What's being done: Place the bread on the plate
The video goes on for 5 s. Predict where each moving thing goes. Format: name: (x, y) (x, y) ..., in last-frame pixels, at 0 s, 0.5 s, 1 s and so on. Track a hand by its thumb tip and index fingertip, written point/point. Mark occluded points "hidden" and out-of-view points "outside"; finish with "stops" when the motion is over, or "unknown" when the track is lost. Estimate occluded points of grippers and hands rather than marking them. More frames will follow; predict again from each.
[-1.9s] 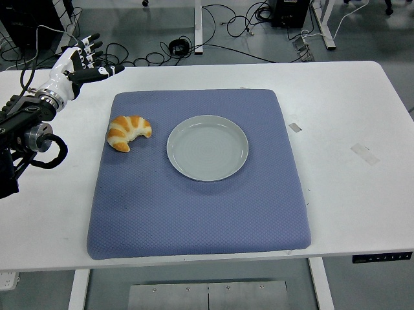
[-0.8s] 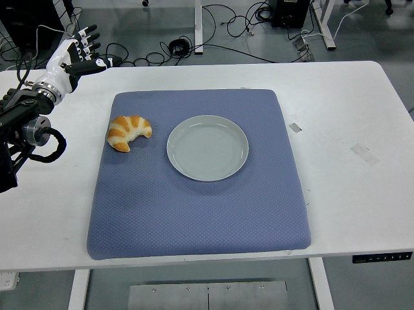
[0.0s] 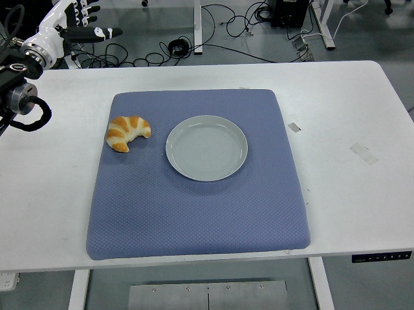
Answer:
white and black robot hand: (122, 32)/(96, 0) (128, 63)/(118, 18) (130, 82)/(130, 39) (130, 96)/(134, 59) (130, 115)/(141, 86) (126, 123)/(138, 95) (128, 136)/(138, 109) (134, 135)/(144, 110) (137, 136)/(147, 112) (136, 135)/(145, 118) (135, 129)/(143, 115)

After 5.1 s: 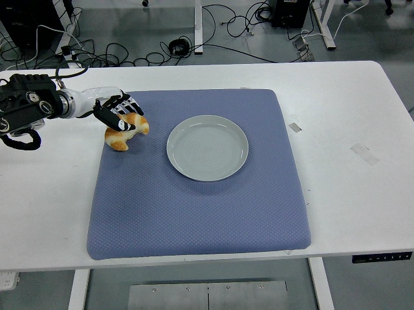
croissant bread: (126, 130) (137, 116) (174, 112) (205, 123) (204, 134) (204, 145) (207, 146) (211, 148) stops
white and black robot hand: (135, 128)/(143, 114) (145, 113)/(153, 99) (183, 109)/(192, 94) (213, 120)/(223, 105) (212, 130)/(222, 116) (213, 141)/(223, 128) (212, 142)/(224, 123) (212, 140)/(224, 113) (207, 109)/(214, 74) (191, 61)/(189, 20) (151, 38)/(136, 2)

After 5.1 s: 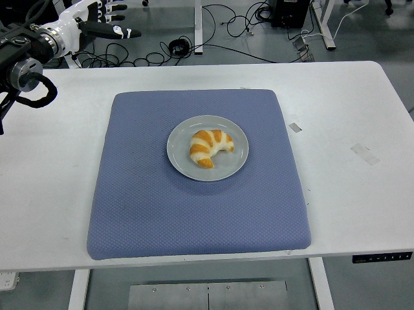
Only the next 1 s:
white and black robot hand: (141, 34)/(124, 0) (118, 25)/(99, 0) (112, 24)/(92, 0)

